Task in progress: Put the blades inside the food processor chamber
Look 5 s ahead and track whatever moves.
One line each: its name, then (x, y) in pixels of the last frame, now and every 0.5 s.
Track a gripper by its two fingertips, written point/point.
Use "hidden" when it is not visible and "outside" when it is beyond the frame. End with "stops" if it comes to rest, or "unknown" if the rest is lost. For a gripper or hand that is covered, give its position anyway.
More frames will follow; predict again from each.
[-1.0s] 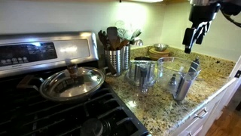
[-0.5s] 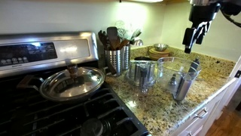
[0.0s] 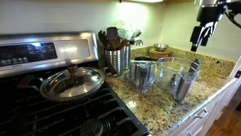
food processor blade with dark shaft: (192, 71) (192, 71) (192, 71) (192, 71) (192, 71) (192, 71) (192, 71) (193, 71) (196, 71) (199, 64) (203, 51)
gripper: (202, 45)/(193, 51) (202, 49)/(193, 52) (200, 51)/(191, 54) (206, 52)/(195, 54) (205, 55)/(194, 57) (202, 59)/(191, 60) (203, 62)/(191, 64) (200, 64)/(193, 65) (200, 65)/(195, 66) (203, 59)/(198, 60) (209, 44)/(203, 45)

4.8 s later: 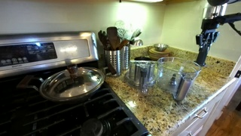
food processor blade with dark shaft: (201, 56) (204, 43) (200, 37) (190, 45) (180, 53) (179, 58) (177, 64) (176, 68) (176, 70) (176, 71) (175, 74)
gripper: (207, 50)/(201, 52) (210, 35)/(205, 36) (205, 27)/(201, 29) (193, 32)/(191, 34) (183, 45)/(181, 47) (181, 54)/(178, 56) (180, 59)/(177, 61) (179, 62)/(177, 64) (180, 63)/(178, 65) (179, 64)/(177, 65) (178, 66)/(177, 68)

